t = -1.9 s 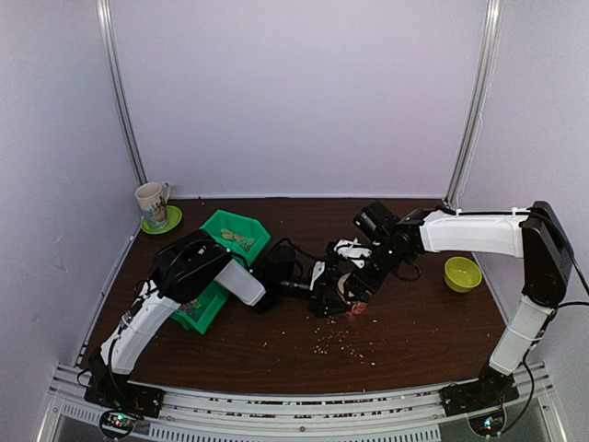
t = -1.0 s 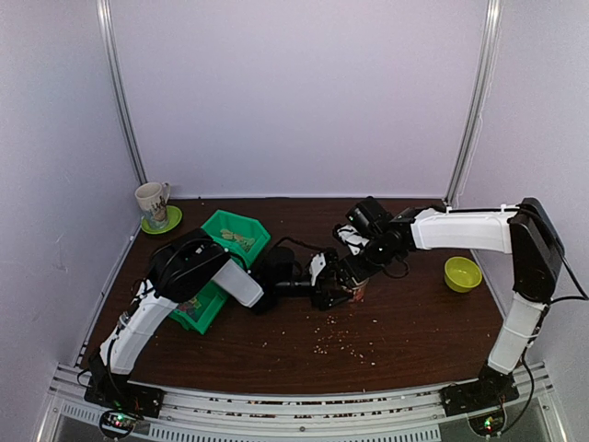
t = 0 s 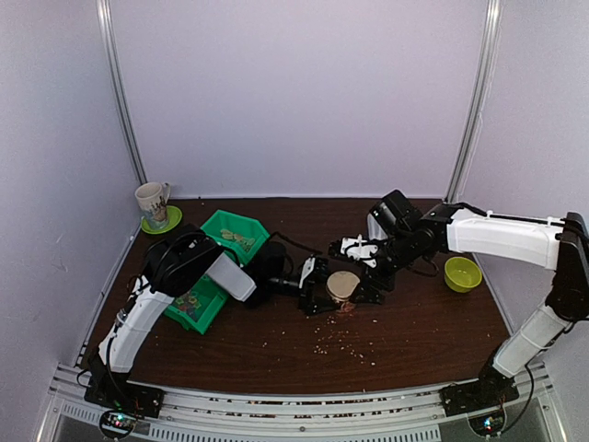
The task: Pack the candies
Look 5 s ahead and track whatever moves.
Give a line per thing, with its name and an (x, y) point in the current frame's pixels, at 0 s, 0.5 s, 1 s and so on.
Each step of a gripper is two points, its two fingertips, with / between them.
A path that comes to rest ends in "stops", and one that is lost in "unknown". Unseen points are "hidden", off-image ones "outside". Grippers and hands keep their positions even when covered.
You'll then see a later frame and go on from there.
robot's left gripper: (342, 285)/(338, 310) (341, 290)/(334, 315) (341, 291)/(334, 315) (341, 290)/(335, 314) (341, 290)/(335, 314) (340, 289)/(336, 312) (339, 279)/(341, 302) (336, 271)/(343, 293) (336, 274)/(339, 298) (339, 290)/(331, 315) (339, 295)/(328, 319)
robot's right gripper: (351, 300)/(357, 266) (340, 306)/(343, 274) (335, 299)/(341, 269) (338, 303)/(343, 273) (339, 304)/(345, 277) (338, 301)/(346, 277) (335, 287)/(354, 269) (330, 275)/(360, 260) (339, 269)/(359, 242) (341, 298)/(346, 266) (337, 310)/(340, 277)

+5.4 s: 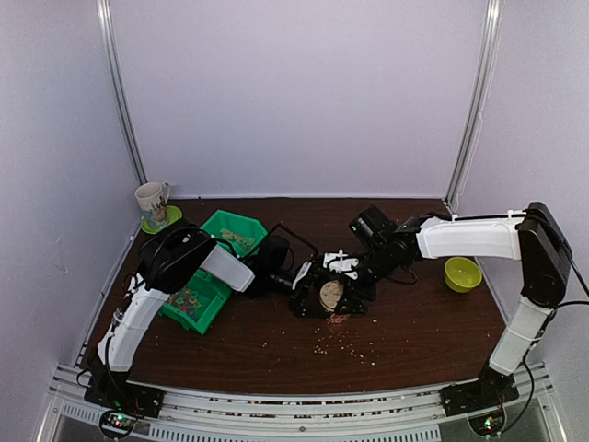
clear candy jar: (337, 306) (337, 306) (338, 304) (341, 296) (342, 284) (341, 285) (336, 305) (334, 310) (334, 310) (334, 310) (337, 304)
round gold jar lid: (336, 295) (336, 295) (337, 293) (341, 285) (342, 273) (341, 274) (335, 294) (333, 299) (333, 299) (333, 299) (336, 293)
robot's left gripper: (339, 295)/(328, 319) (339, 295)/(329, 319) (339, 294)/(329, 318) (340, 283)/(338, 306) (335, 273)/(341, 294) (337, 275)/(339, 299) (337, 294)/(327, 318) (337, 299)/(325, 322) (337, 299)/(325, 322) (337, 299)/(325, 322) (338, 295)/(329, 319)
robot's right gripper: (336, 313)/(340, 281) (334, 312)/(339, 281) (334, 309)/(340, 282) (333, 295)/(351, 274) (326, 281)/(355, 264) (343, 278)/(364, 251) (339, 298)/(346, 265) (333, 314)/(336, 281) (330, 313)/(334, 282) (330, 313)/(333, 285) (331, 309)/(338, 283)

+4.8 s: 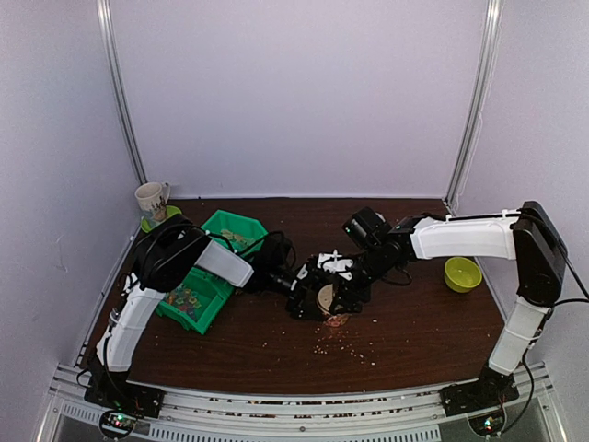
clear candy jar: (335, 309) (341, 292) (343, 285) (340, 295) (337, 304) (335, 308) (335, 308) (335, 308) (336, 308) (338, 305) (341, 297)
round gold jar lid: (334, 298) (341, 281) (343, 275) (340, 284) (336, 293) (334, 296) (334, 296) (334, 296) (335, 296) (338, 293) (342, 285)
robot's left gripper: (337, 298)/(326, 321) (336, 283)/(336, 306) (335, 274)/(340, 297) (339, 282)/(334, 306) (337, 297)/(325, 319) (337, 298)/(324, 320) (337, 298)/(325, 320) (337, 298)/(325, 320) (336, 297)/(326, 320) (333, 296)/(326, 317) (330, 286)/(330, 310)
robot's right gripper: (331, 312)/(335, 285) (329, 293)/(346, 271) (322, 281)/(349, 262) (347, 295)/(360, 265) (341, 307)/(346, 276) (332, 308)/(336, 277) (329, 313)/(333, 283) (329, 311)/(333, 284) (329, 309)/(336, 283) (328, 304)/(340, 281) (328, 291)/(348, 271)

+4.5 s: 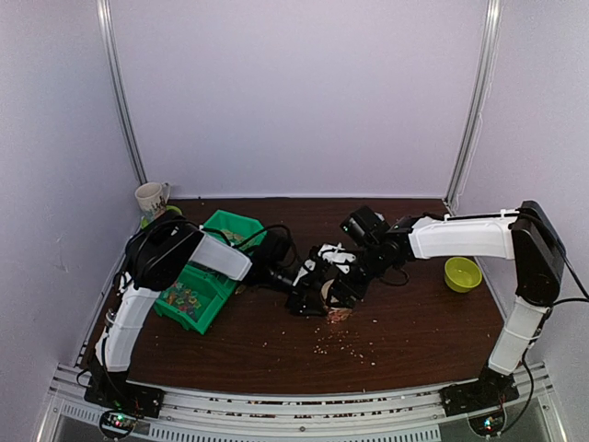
clear candy jar: (338, 305) (342, 297) (350, 288) (357, 283) (359, 282) (359, 282) (358, 281) stops
round gold jar lid: (338, 293) (342, 285) (351, 277) (359, 272) (362, 271) (362, 271) (361, 270) (361, 270) stops
green divided candy bin: (209, 271) (209, 271) (209, 271) (209, 271) (209, 271) (208, 270) (205, 269) (208, 271) (217, 274) (220, 276) (220, 277)
robot's left gripper: (333, 295)/(327, 316) (330, 285)/(330, 311) (321, 279)/(326, 307) (303, 271)/(316, 296) (267, 244)/(293, 263) (236, 247)/(265, 264) (220, 256)/(251, 271) (229, 267)/(258, 280) (245, 276)/(273, 290) (248, 279)/(276, 295) (247, 279)/(275, 296)
robot's right gripper: (328, 303)/(341, 280) (328, 291)/(348, 271) (341, 280)/(362, 264) (348, 275)/(371, 261) (348, 275)/(371, 261) (348, 275)/(371, 261) (347, 274)/(370, 260) (343, 268)/(367, 252) (352, 269)/(377, 253) (358, 296)/(384, 282) (343, 284)/(368, 273)

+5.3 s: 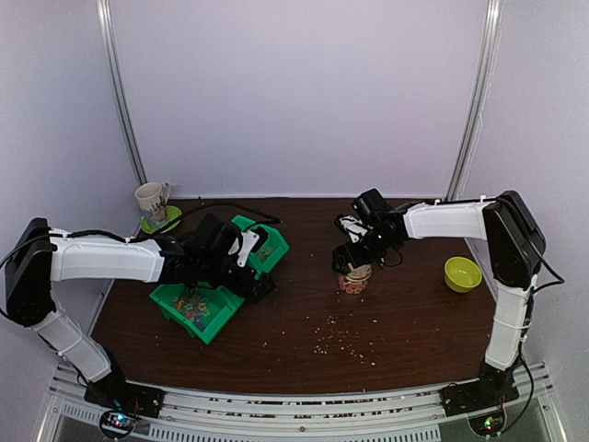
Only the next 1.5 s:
robot's left gripper: (244, 270)/(273, 287) (242, 248)/(271, 269) (261, 244)/(289, 265) (263, 254)/(292, 275)
robot's right gripper: (335, 268)/(360, 257) (355, 252)/(386, 240) (387, 265)/(422, 256) (394, 271)/(430, 265)

